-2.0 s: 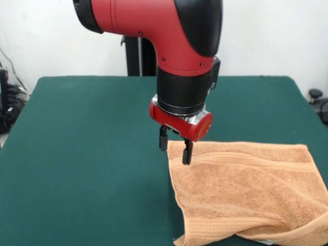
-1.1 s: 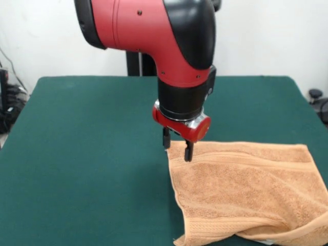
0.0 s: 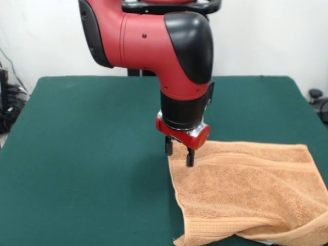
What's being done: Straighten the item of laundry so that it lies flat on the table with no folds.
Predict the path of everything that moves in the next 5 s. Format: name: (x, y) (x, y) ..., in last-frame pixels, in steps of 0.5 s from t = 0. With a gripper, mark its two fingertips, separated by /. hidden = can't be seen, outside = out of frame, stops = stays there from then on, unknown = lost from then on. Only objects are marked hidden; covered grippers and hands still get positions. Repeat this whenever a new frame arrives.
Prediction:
orange towel: (246, 190) (246, 190) (246, 190) (246, 190) (246, 190) (245, 189) (242, 188) (242, 188) (242, 188) (242, 188) (239, 186)
gripper: (187, 166)/(172, 157) (187, 166)/(172, 157) (187, 166)/(171, 157) (187, 166)/(171, 157) (186, 165)/(171, 157) (179, 161)/(164, 153) (169, 157)/(155, 149) (171, 158)/(156, 150) (171, 158)/(156, 150) (171, 158)/(155, 150) (168, 156)/(153, 148)

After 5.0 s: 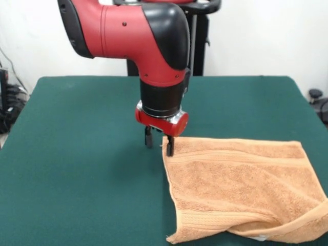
orange towel: (239, 186) (235, 183) (227, 178) (221, 175) (220, 174) (217, 173) (216, 173) (211, 172) (197, 173) stops
gripper: (168, 155)/(153, 148) (164, 153)/(149, 146) (155, 147)/(140, 140) (151, 145)/(137, 138) (150, 144)/(136, 138) (147, 143)/(133, 137) (146, 142)/(132, 137) (144, 140)/(129, 135) (125, 128)/(112, 122) (108, 118)/(96, 113) (114, 117)/(101, 111)

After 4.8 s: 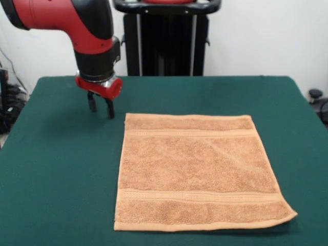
gripper: (112, 117)/(99, 111) (124, 117)/(110, 112) (137, 119)/(123, 115) (142, 122)/(128, 116) (137, 116)/(122, 110) (118, 100)/(104, 93) (109, 85)/(95, 78) (130, 88)/(115, 82) (143, 91)/(127, 85) (153, 104)/(136, 98) (161, 118)/(143, 112)

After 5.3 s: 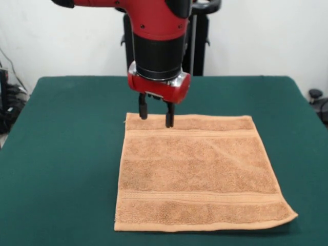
gripper: (165, 125)/(147, 118) (175, 132)/(156, 125) (202, 143)/(181, 136) (231, 155)/(207, 146) (239, 169)/(214, 160) (243, 186)/(216, 175) (249, 203)/(221, 190) (270, 207)/(240, 195) (276, 196)/(246, 185) (280, 186)/(249, 176) (280, 191)/(249, 181)

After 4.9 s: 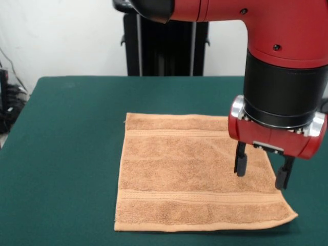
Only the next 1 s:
gripper: (280, 188)/(249, 177) (280, 206)/(249, 195) (269, 215)/(242, 204)

